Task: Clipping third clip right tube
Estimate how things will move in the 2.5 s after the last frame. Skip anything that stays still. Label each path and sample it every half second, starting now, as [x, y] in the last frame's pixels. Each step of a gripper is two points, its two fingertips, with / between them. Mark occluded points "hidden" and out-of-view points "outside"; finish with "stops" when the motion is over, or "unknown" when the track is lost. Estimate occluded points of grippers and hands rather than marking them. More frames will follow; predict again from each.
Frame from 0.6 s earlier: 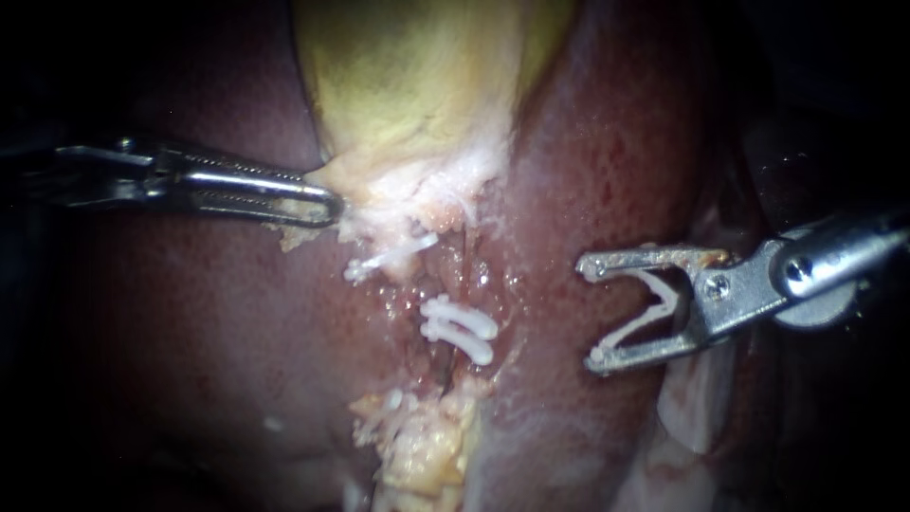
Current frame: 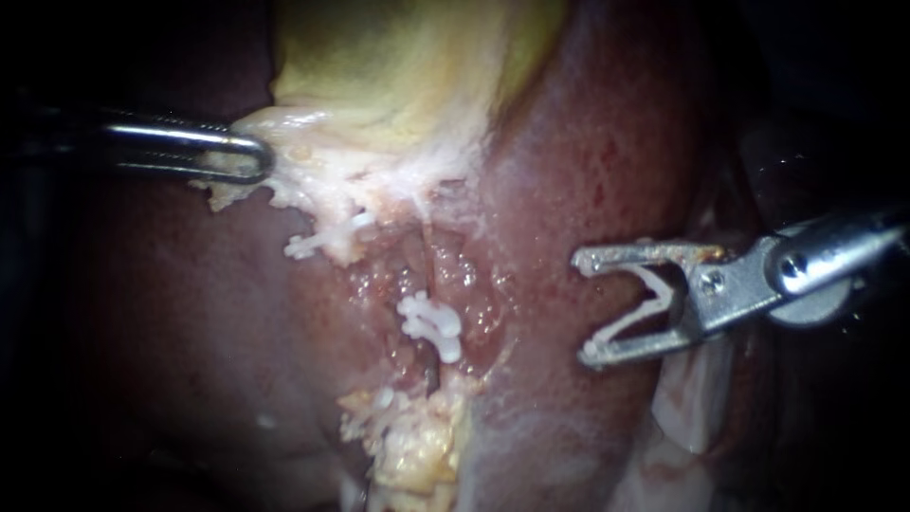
white surgical clip: [628, 302] [565, 281] [473, 266] [448, 265] [437, 265] [435, 265]
right gripper: [574, 259]/[582, 357] [516, 244]/[508, 328] [437, 236]/[419, 304] [406, 235]/[391, 299] [385, 242]/[378, 293] [375, 249]/[375, 289]

